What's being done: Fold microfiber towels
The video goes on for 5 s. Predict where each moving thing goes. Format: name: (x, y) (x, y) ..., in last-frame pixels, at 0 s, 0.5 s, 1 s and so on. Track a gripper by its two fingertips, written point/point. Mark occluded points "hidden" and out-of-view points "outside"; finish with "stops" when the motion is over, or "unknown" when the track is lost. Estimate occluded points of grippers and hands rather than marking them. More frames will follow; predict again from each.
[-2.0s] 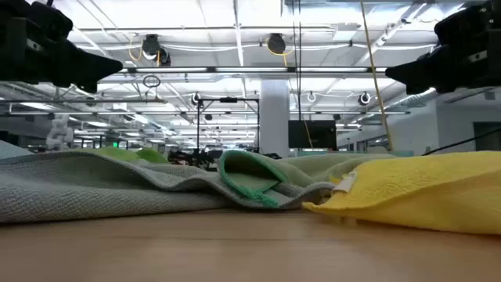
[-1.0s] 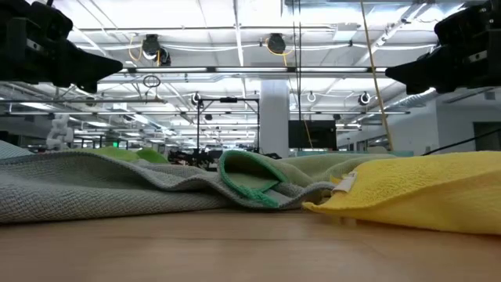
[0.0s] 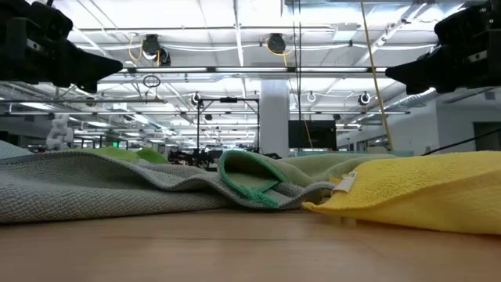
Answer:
robot's left gripper: (122, 67)/(121, 66) (122, 67)/(121, 66) (122, 67)/(121, 66) (122, 67)/(121, 66) (122, 67)/(121, 66) (122, 67)/(121, 66) (122, 64)/(121, 63) (122, 59)/(121, 58) (117, 41)/(115, 40) (147, 39)/(146, 38) (167, 68)/(166, 67)
robot's right gripper: (388, 86)/(388, 86) (388, 86)/(388, 86) (388, 86)/(388, 86) (388, 86)/(388, 86) (386, 76)/(386, 76) (382, 51)/(382, 51) (350, 20)/(350, 21) (324, 36)/(324, 36) (334, 74)/(334, 74) (366, 115)/(366, 116) (406, 134)/(402, 134)

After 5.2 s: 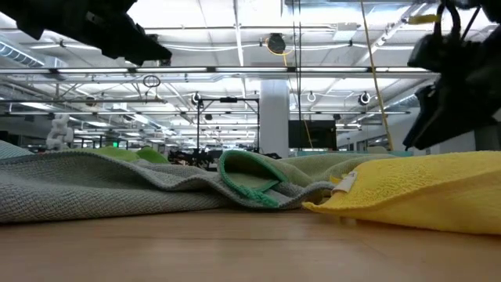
beige waffle-weave towel: hidden hidden (401, 164) (396, 142) (389, 114) (366, 108) (362, 110) (358, 111) (349, 129) (342, 143) (342, 143)
robot's left gripper: (172, 55)/(171, 54) (171, 52)/(169, 51) (169, 39)/(168, 38) (193, 30)/(192, 30) (228, 23)/(224, 18) (285, 31)/(282, 26) (298, 19)/(295, 14) (296, 18)/(296, 18) (276, 62)/(275, 62) (270, 65)/(268, 66) (269, 65)/(269, 65)
robot's right gripper: (414, 148)/(407, 146) (422, 175)/(413, 168) (404, 156)/(404, 156) (361, 65)/(361, 65) (348, 23)/(348, 23) (311, 3)/(311, 3) (293, 8)/(293, 8) (293, 14)/(292, 16) (306, 51)/(303, 61) (293, 73)/(294, 87) (277, 89)/(278, 103)

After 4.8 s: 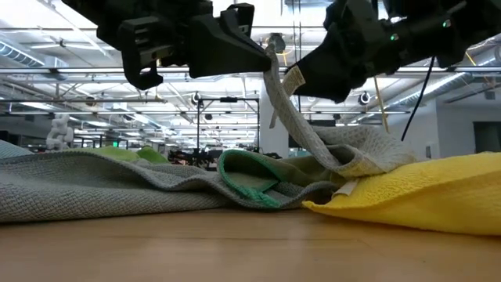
beige waffle-weave towel: (342, 143) (342, 143) (329, 133) (313, 120) (297, 108) (288, 72) (288, 70) (267, 73) (246, 75) (238, 86) (248, 109)
robot's left gripper: (270, 64)/(269, 65) (270, 64)/(269, 65) (263, 83)/(263, 83) (215, 73)/(215, 74) (195, 74)/(195, 75) (199, 9)/(199, 9) outside outside outside outside outside
robot's right gripper: (281, 80)/(283, 94) (278, 94)/(278, 101) (294, 72)/(294, 72) (342, 28)/(342, 28) outside outside outside outside outside outside outside

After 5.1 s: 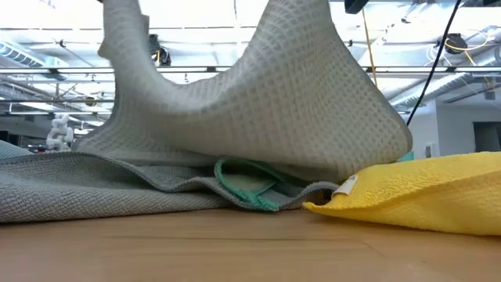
beige waffle-weave towel: (250, 114) (233, 129) (235, 132) (258, 78) (232, 114) (231, 142) (242, 146) (253, 144) (248, 150) (244, 154) (244, 156)
robot's left gripper: outside outside outside outside outside (112, 63)/(112, 64) (145, 87)/(145, 88) (159, 91)/(159, 91) (161, 104)/(161, 104) (163, 111)/(163, 111) (164, 110)/(169, 112)
robot's right gripper: outside outside outside outside outside (322, 39)/(322, 40) (331, 66)/(331, 67) (346, 83)/(346, 83) (348, 120)/(348, 120) (342, 129)/(343, 130) (337, 131)/(343, 133)

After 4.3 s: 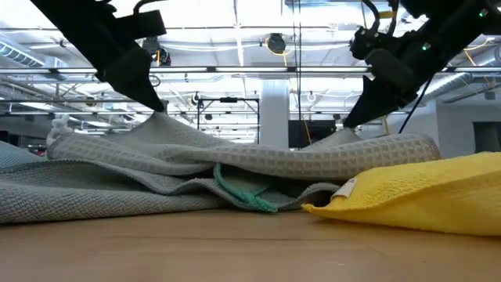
robot's left gripper: (163, 109)/(163, 110) (163, 111)/(166, 112) (166, 98)/(169, 98) (146, 55)/(144, 45) (140, 74)/(139, 62) (157, 91)/(167, 82) (150, 133)/(170, 129) (146, 151)/(148, 150) (133, 147)/(135, 147) (119, 100)/(121, 91) (83, 104)/(39, 119)
robot's right gripper: (345, 127)/(345, 127) (340, 135)/(345, 136) (351, 114)/(351, 121) (345, 58)/(341, 76) (321, 62)/(319, 81) (316, 69)/(315, 89) (284, 95)/(288, 110) (281, 92)/(286, 107) (285, 100)/(289, 114) (293, 105)/(294, 118) (296, 108)/(297, 121)

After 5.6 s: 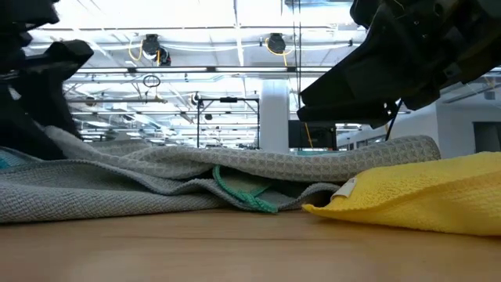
beige waffle-weave towel: (240, 159) (213, 137) (207, 129) (208, 127) (214, 126) (223, 121) (226, 112) (229, 104) (229, 103) (215, 133) (184, 163)
robot's left gripper: (80, 149)/(62, 160) (86, 75)/(85, 75) (92, 53)/(88, 52) (98, 39)/(97, 39) (103, 115)/(71, 132) (131, 113)/(104, 141) (126, 145)/(115, 160) (115, 128)/(114, 129) (115, 71)/(115, 71) (115, 112)/(115, 112) (127, 127)/(127, 127)
robot's right gripper: (298, 107)/(299, 121) (182, 35)/(205, 56) (74, 24)/(117, 37) (101, 63)/(109, 64) (127, 73)/(127, 73) (141, 51)/(142, 51) (149, 49)/(150, 49) (151, 30)/(152, 30) outside (161, 29)/(182, 49) outside/(144, 25)

